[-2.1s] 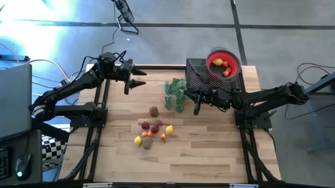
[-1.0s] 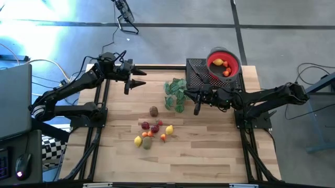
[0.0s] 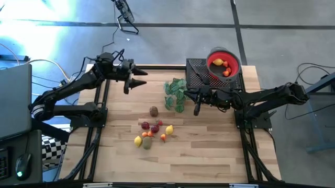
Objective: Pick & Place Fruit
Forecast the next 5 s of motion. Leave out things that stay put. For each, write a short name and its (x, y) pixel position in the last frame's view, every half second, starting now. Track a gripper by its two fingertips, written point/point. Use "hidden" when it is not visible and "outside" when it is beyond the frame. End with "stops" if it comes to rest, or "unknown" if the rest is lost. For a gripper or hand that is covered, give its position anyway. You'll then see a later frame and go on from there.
robot's left gripper: (148, 75)/(147, 83) (149, 81)/(147, 89) (147, 93)/(145, 101) (143, 98)/(141, 106) (142, 102)/(141, 110) (135, 103)/(136, 110) (138, 104)/(139, 112) (141, 112)/(140, 120) (141, 117)/(141, 125) (143, 118)/(143, 125) (145, 119)/(144, 126)

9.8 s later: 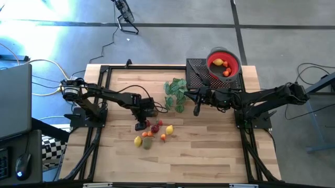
dark red pomegranate: (146, 123) (147, 123) (156, 114) (166, 101) (176, 77) (181, 67) (179, 66) (178, 69) stops
robot's left gripper: (146, 121)/(146, 127) (146, 121)/(146, 127) (153, 116)/(152, 123) (170, 97)/(167, 106) (177, 70)/(176, 81) (184, 62)/(183, 69) (181, 67)/(179, 71) (180, 69)/(179, 73) stops
robot's right gripper: (184, 92)/(184, 92) (184, 93)/(184, 93) (193, 95)/(193, 95) (201, 92)/(201, 92) (203, 91)/(203, 91) (200, 86)/(200, 86) (188, 77)/(188, 77) (182, 82)/(189, 72) (177, 82)/(185, 69) (172, 81)/(181, 68) (172, 78)/(180, 64)

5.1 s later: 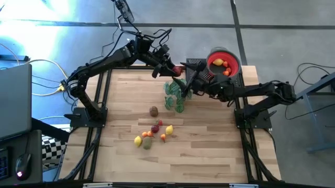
dark red pomegranate: (177, 70) (176, 71) (176, 72) (176, 72) (176, 72) (176, 71) (177, 70) (177, 70) (177, 69) (181, 64) (194, 55)
robot's left gripper: (179, 71)/(178, 75) (179, 71)/(178, 75) (179, 72)/(177, 76) (179, 72)/(177, 76) (179, 72)/(177, 76) (179, 70)/(178, 74) (179, 69)/(178, 75) (179, 68)/(179, 75) (180, 67)/(179, 74) (174, 57)/(175, 65) (163, 51)/(166, 60)
robot's right gripper: (172, 77)/(180, 64) (172, 78)/(177, 66) (173, 77)/(177, 68) (173, 77)/(177, 68) (173, 77)/(177, 68) (173, 76)/(177, 68) (173, 75)/(177, 67) (173, 75)/(177, 66) (174, 73)/(178, 65) (176, 68)/(182, 60) (189, 57)/(197, 52)

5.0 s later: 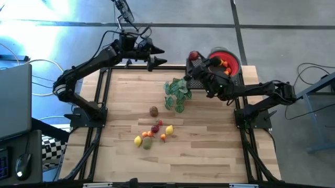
dark red pomegranate: (194, 55) (209, 51) (215, 50) (221, 50) (225, 51) (217, 51) (214, 63) (217, 61) (217, 63) (222, 68) (222, 68)
robot's left gripper: (163, 51)/(166, 60) (157, 57)/(160, 66) (157, 58)/(159, 67) (157, 59)/(159, 68) (156, 59)/(159, 69) stops
robot's right gripper: (189, 57)/(197, 52) (208, 49)/(217, 47) (216, 51)/(224, 50) (216, 48)/(225, 48) (220, 49)/(228, 50) (211, 50)/(219, 50) (213, 47)/(221, 46) (220, 59)/(228, 58) (219, 59)/(228, 58) (219, 58)/(228, 56) (215, 57)/(217, 56)

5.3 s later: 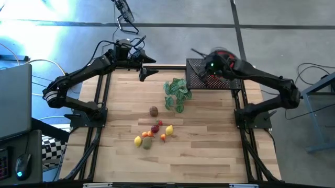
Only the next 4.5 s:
robot's left gripper: (155, 61)/(158, 70) (155, 61)/(158, 70) (155, 62)/(158, 71) (159, 72)/(160, 82) (147, 70)/(151, 81) (142, 72)/(145, 83) stops
robot's right gripper: (206, 65)/(206, 65) (193, 81)/(193, 81) (178, 83)/(178, 83) (175, 91)/(176, 91) (175, 90)/(175, 90) (174, 88)/(174, 88) stops

